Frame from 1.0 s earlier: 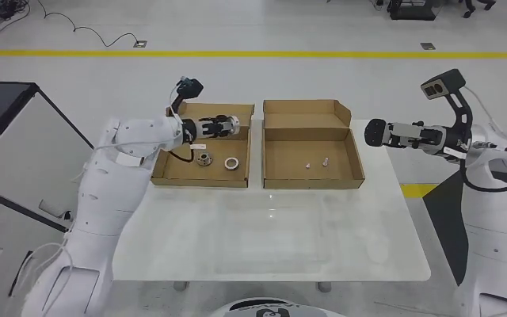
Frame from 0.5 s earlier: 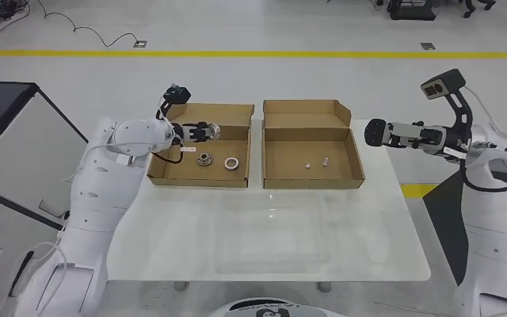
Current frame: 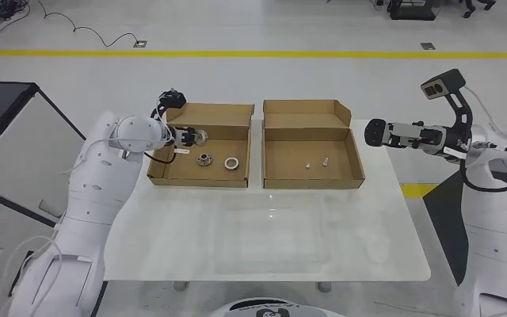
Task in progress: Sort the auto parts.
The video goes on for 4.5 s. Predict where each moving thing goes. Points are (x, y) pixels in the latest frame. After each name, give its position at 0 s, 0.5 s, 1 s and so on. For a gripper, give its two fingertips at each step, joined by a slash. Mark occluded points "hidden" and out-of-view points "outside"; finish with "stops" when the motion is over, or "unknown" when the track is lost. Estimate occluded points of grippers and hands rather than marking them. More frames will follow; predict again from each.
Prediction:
silver metal ring: (200, 138) (190, 148) (183, 158) (182, 160) (182, 162) (181, 164) (181, 165) hidden hidden (181, 165)
robot's left gripper: (197, 138)/(197, 139) (187, 149)/(187, 149) (178, 158)/(178, 158) (180, 160)/(180, 160) (178, 162)/(178, 162) (175, 162)/(182, 164) (169, 151)/(193, 158) (196, 147)/(224, 164) (202, 145)/(220, 166) (174, 140)/(181, 162)

